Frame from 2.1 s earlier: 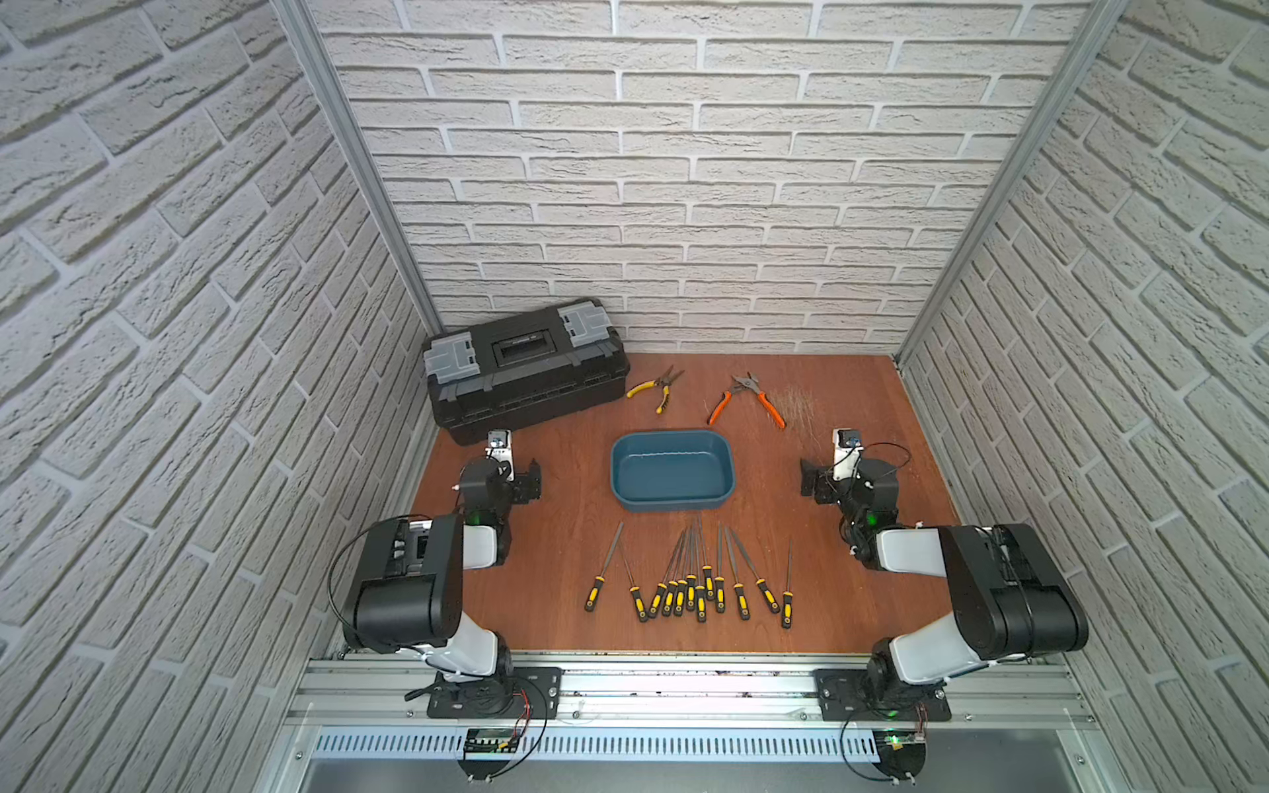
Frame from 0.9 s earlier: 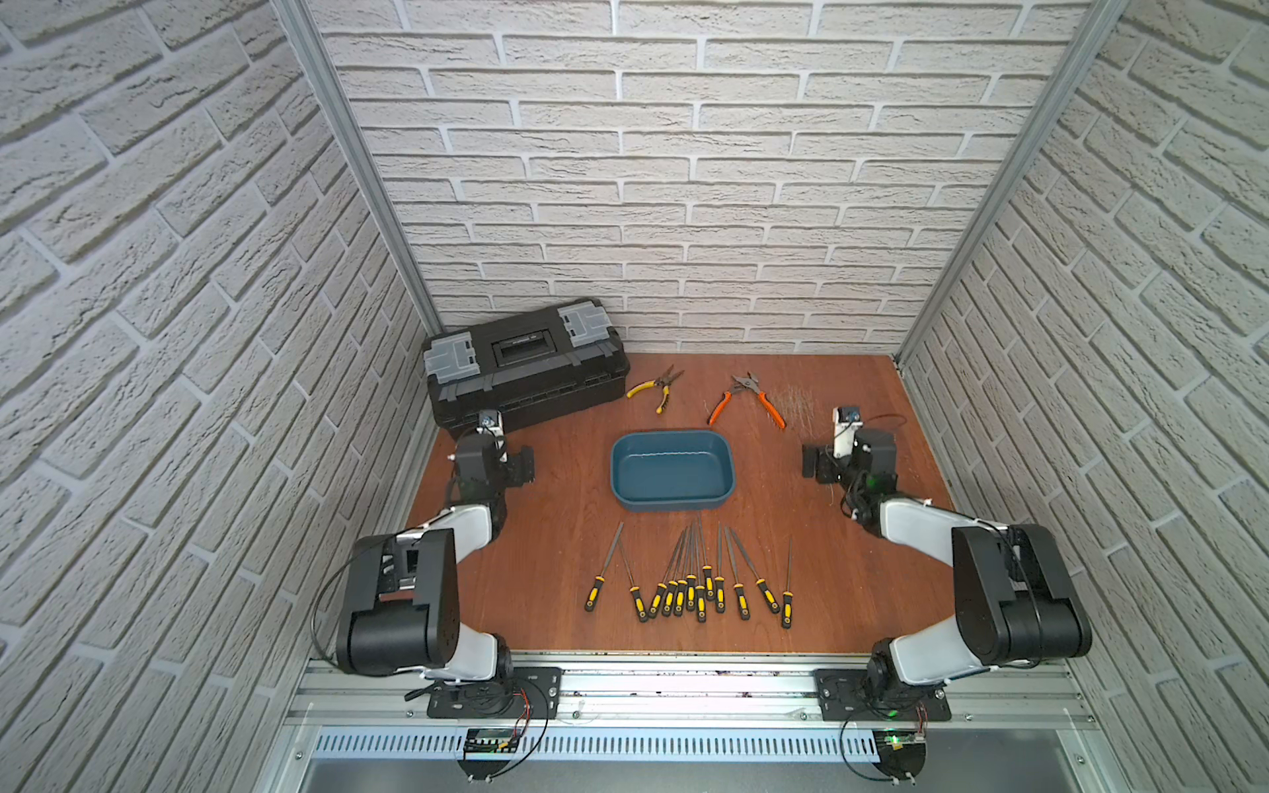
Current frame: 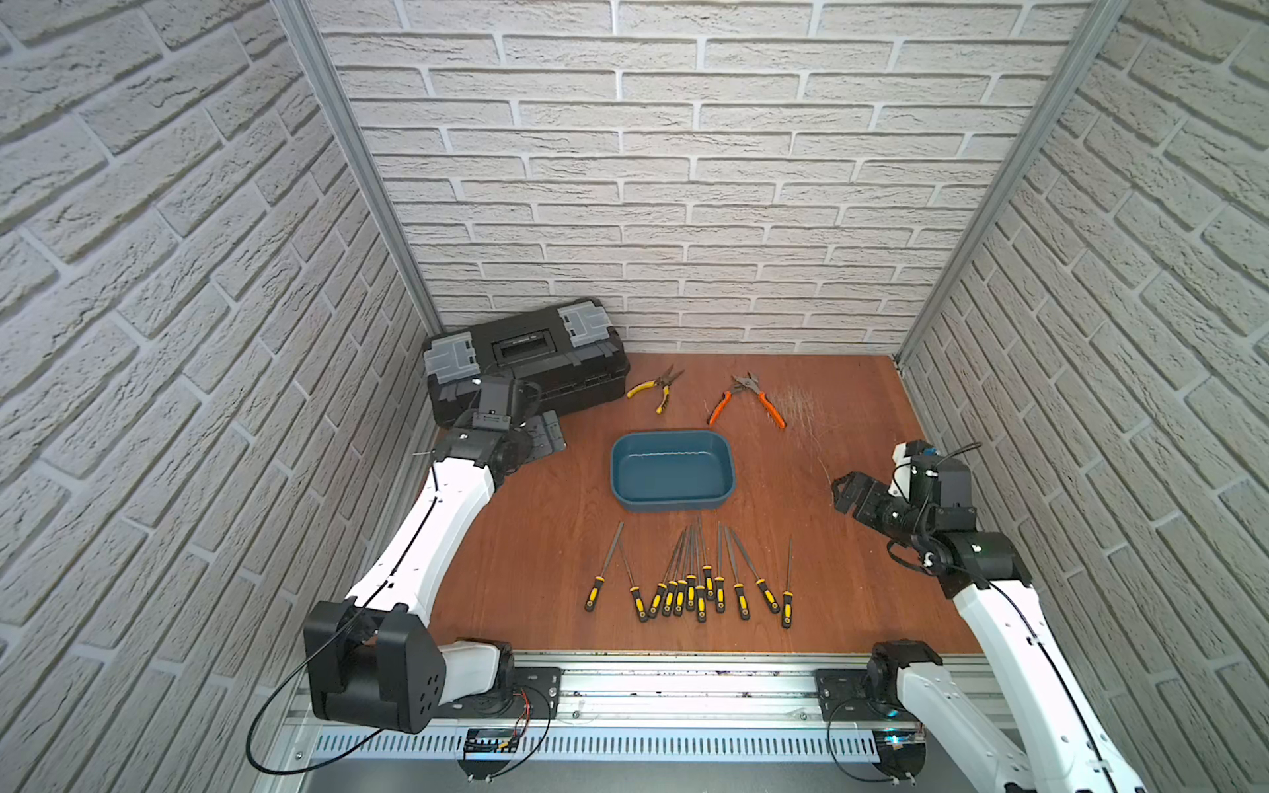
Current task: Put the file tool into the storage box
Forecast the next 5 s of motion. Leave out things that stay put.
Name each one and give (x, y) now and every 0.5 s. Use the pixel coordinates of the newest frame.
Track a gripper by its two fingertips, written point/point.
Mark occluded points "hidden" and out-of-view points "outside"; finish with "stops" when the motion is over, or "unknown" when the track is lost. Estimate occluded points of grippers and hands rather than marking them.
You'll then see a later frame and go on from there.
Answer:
file with yellow-black handle: (787, 589) (787, 589) (787, 589) (787, 589) (787, 589) (789, 589) (791, 588) (791, 583) hidden hidden (706, 450)
left gripper: (557, 416)/(565, 446) (605, 438)/(609, 470) (606, 439)/(609, 471) (608, 439)/(611, 471) (611, 438)/(615, 470) (617, 433)/(621, 465) (623, 425)/(627, 456) (628, 400)/(632, 434) (623, 392)/(627, 426) (592, 390)/(602, 422) (576, 414)/(588, 447)
right gripper: (835, 508)/(841, 480) (829, 549)/(837, 523) (799, 572)/(812, 561) (781, 591)/(798, 589) (777, 605)/(797, 605) (781, 610)/(799, 610) (787, 612)/(801, 612) (787, 604)/(801, 604) (786, 562)/(798, 560) (763, 488)/(773, 482) (734, 470)/(739, 460)

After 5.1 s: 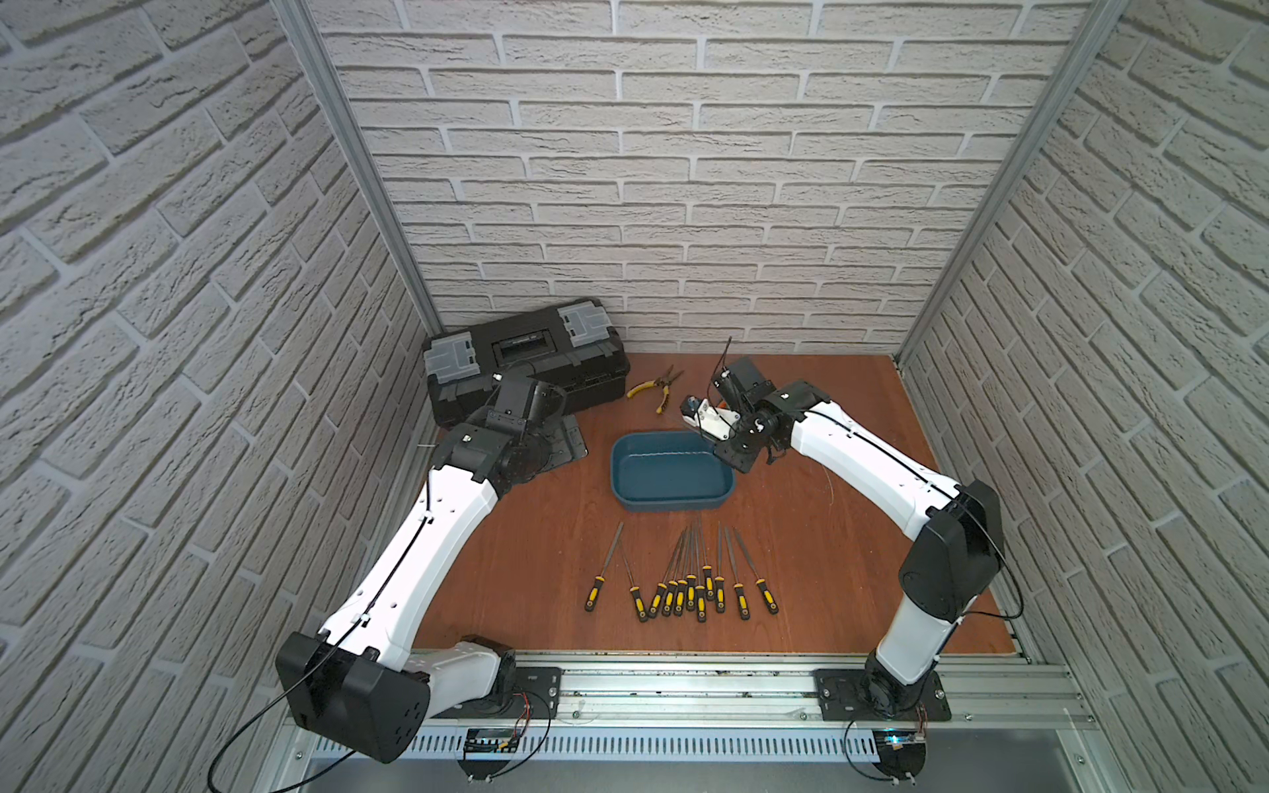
file with yellow-black handle: (706, 450) (686, 460) (678, 472) (682, 481) stops
left gripper: (573, 418)/(585, 452) (574, 417)/(586, 450) (578, 415)/(590, 447) (584, 414)/(594, 445) (587, 410)/(597, 442) (597, 410)/(606, 441) (608, 420)/(613, 451) (606, 428)/(610, 460) (601, 429)/(607, 462) (602, 423)/(608, 456) (607, 410)/(613, 442)
right gripper: (728, 466)/(732, 456) (708, 474)/(712, 464) (696, 483)/(700, 472) (694, 488)/(698, 474) (709, 475)/(709, 457) (750, 479)/(740, 460) (767, 540)/(763, 520) (766, 579)/(772, 565) (762, 593)/(778, 587) stops

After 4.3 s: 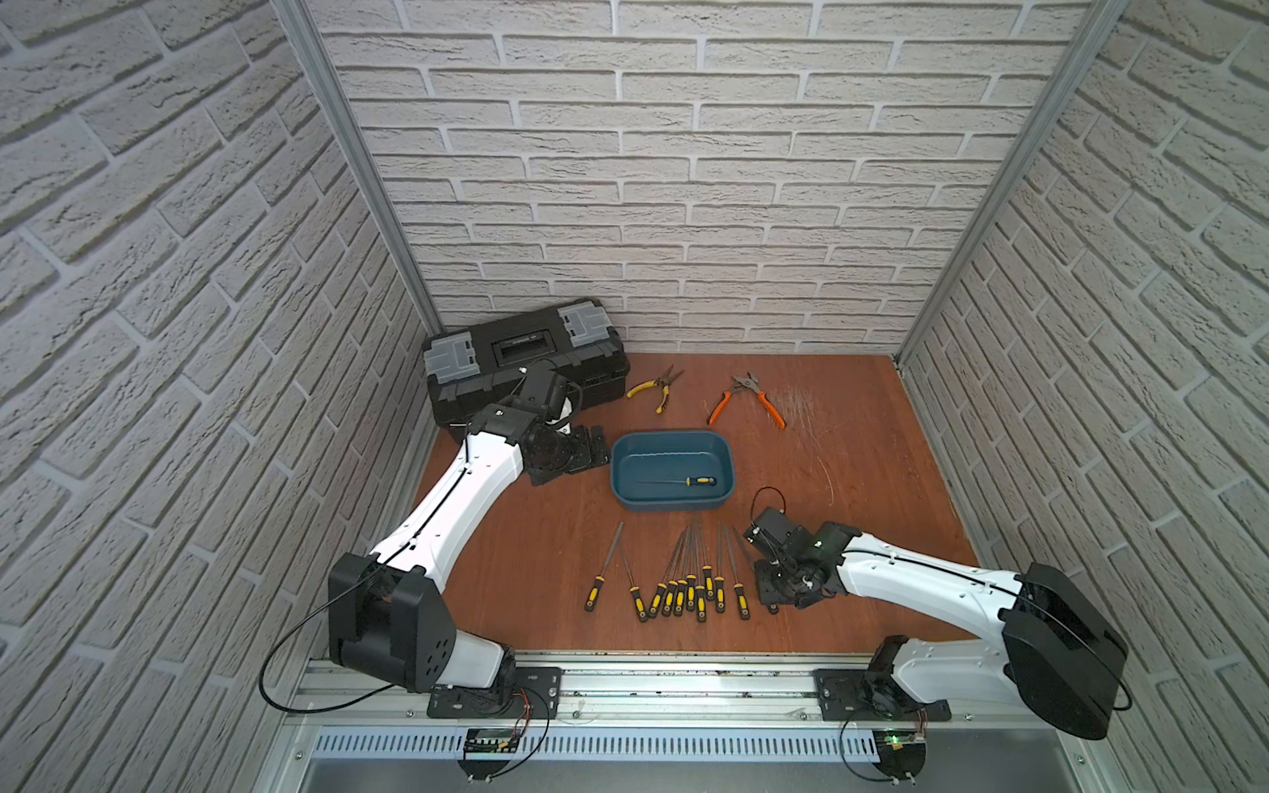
file with yellow-black handle: (755, 575) hidden hidden hidden hidden hidden (700, 446) (670, 454) stops
left gripper: (601, 428)/(607, 462) (605, 415)/(611, 448) (609, 403)/(615, 434) (613, 392)/(619, 422) (614, 390)/(620, 422) (613, 389)/(619, 420) (587, 402)/(597, 438) (587, 428)/(599, 462) stops
right gripper: (759, 599)/(775, 593) (760, 594)/(775, 589) (761, 589)/(774, 584) (765, 581)/(777, 577) (776, 559)/(787, 553) (771, 527)/(781, 519) (716, 472)/(722, 462) (696, 470)/(700, 460) stops

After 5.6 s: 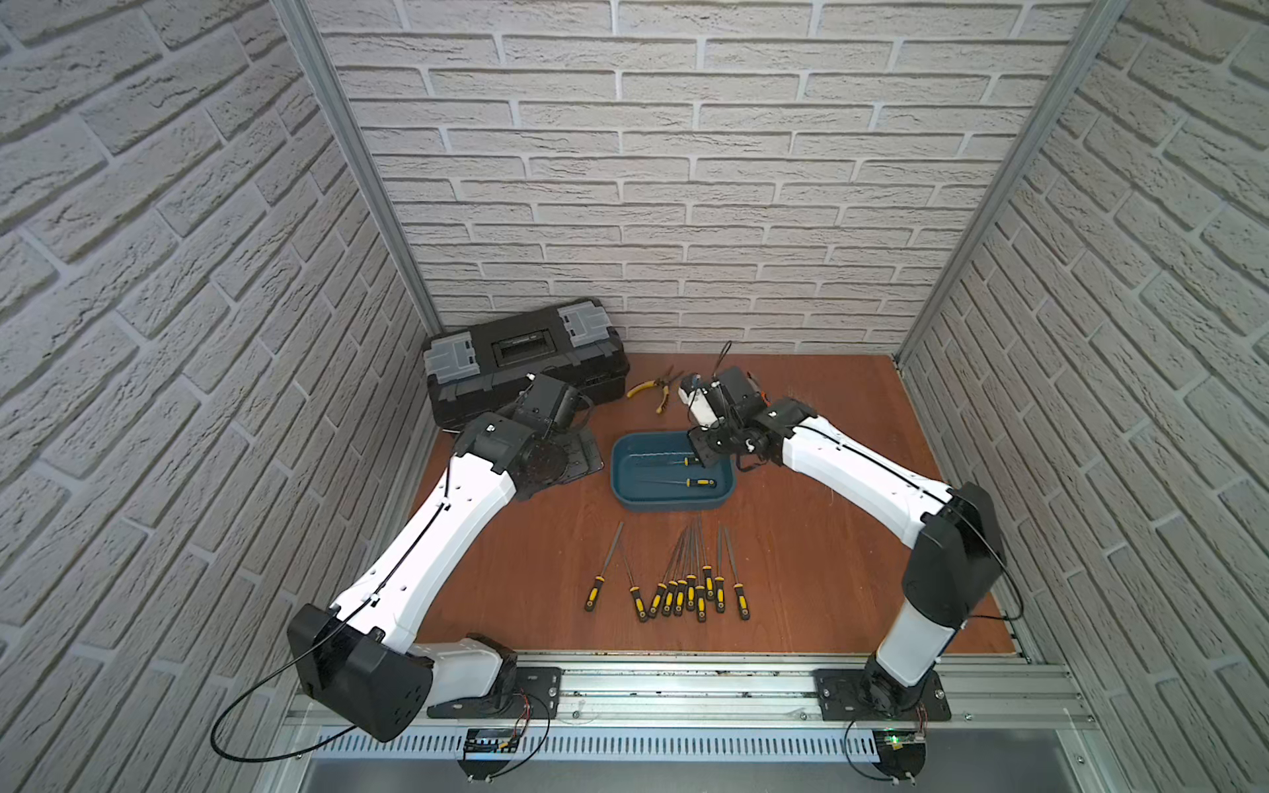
file with yellow-black handle: (736, 579) (736, 579) (736, 579) (736, 579) (736, 578) (740, 571) (745, 536) (723, 487) (676, 464) stops
left gripper: (589, 434)/(601, 468) (592, 462)/(601, 494) (604, 469)/(612, 501) (616, 468)/(624, 500) (619, 467)/(626, 499) (616, 454)/(623, 487) (605, 430)/(615, 464) (587, 407)/(598, 441) (577, 408)/(587, 444) (569, 399)/(580, 434) (569, 389)/(581, 422)
right gripper: (700, 462)/(692, 444) (741, 538)/(735, 518) (749, 588)/(754, 574) (737, 599)/(754, 594) (735, 602)/(751, 598) (743, 597)/(755, 593) (751, 565)/(762, 560) (735, 515)/(744, 507) (699, 484)/(704, 474) (689, 476)/(693, 465) (688, 476)/(693, 462)

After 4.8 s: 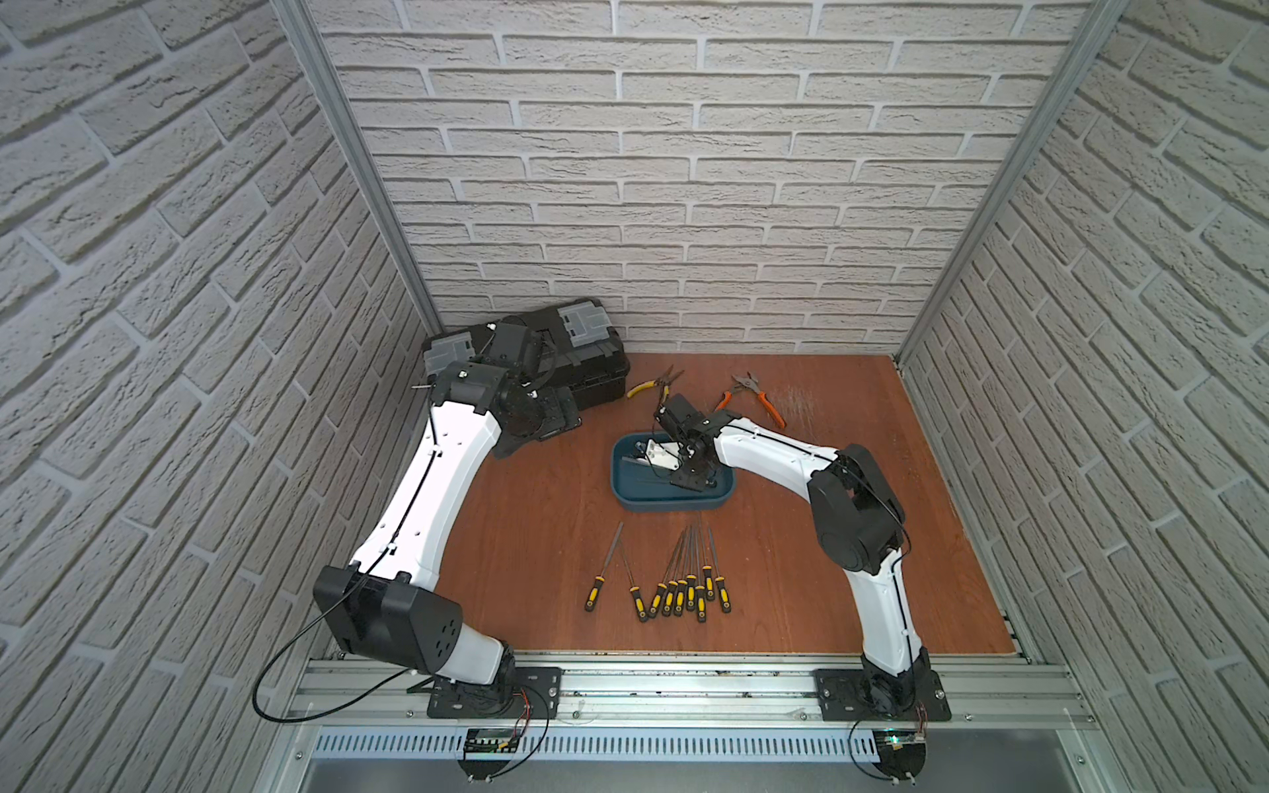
file with yellow-black handle: (718, 573) (718, 573) (718, 573) (718, 573) (718, 573) (718, 573) (718, 573) (720, 573) (740, 568) (769, 559) hidden
left gripper: (569, 389)/(581, 422) (569, 389)/(581, 422) (578, 414)/(588, 445) (588, 434)/(596, 464) (597, 447)/(603, 476) (597, 445)/(603, 476) (597, 444)/(603, 476) (598, 441)/(604, 473) (604, 430)/(610, 462) (613, 413)/(619, 445) (603, 387)/(613, 420)
right gripper: (688, 476)/(692, 464) (688, 476)/(694, 458) (725, 476)/(722, 455) (732, 521)/(735, 506) (708, 582)/(726, 578) (709, 589)/(727, 585) (713, 594)/(729, 590) (717, 595)/(730, 591) (738, 592)/(750, 588) (766, 571)/(777, 566) (759, 490)/(767, 482)

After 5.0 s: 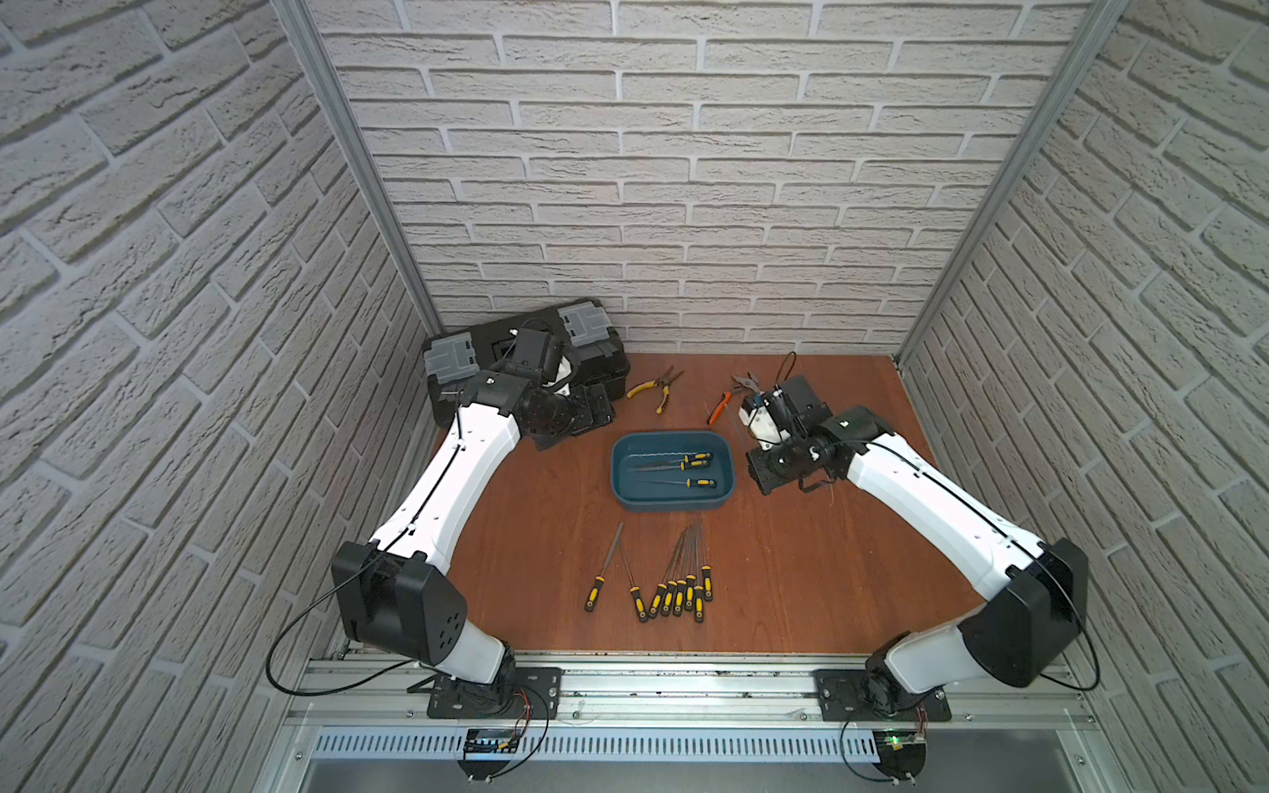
file with yellow-black handle: hidden (710, 434) (680, 451) (674, 464) stops
left gripper: (603, 387)/(613, 420) (593, 398)/(605, 430) (593, 420)/(603, 452) (596, 424)/(606, 454) (597, 426)/(607, 456) (595, 426)/(603, 457) (595, 432)/(603, 463) (603, 449)/(611, 479) (608, 465)/(616, 491) (614, 470)/(621, 496) (620, 473)/(626, 499)
right gripper: (759, 490)/(767, 482) (724, 458)/(730, 448) (702, 466)/(707, 456) (696, 474)/(700, 464) (694, 481)/(700, 464) (703, 483)/(703, 464) (710, 504)/(710, 488) (710, 565)/(723, 559) (700, 577)/(718, 573) (705, 580)/(721, 576) (713, 584)/(727, 580)

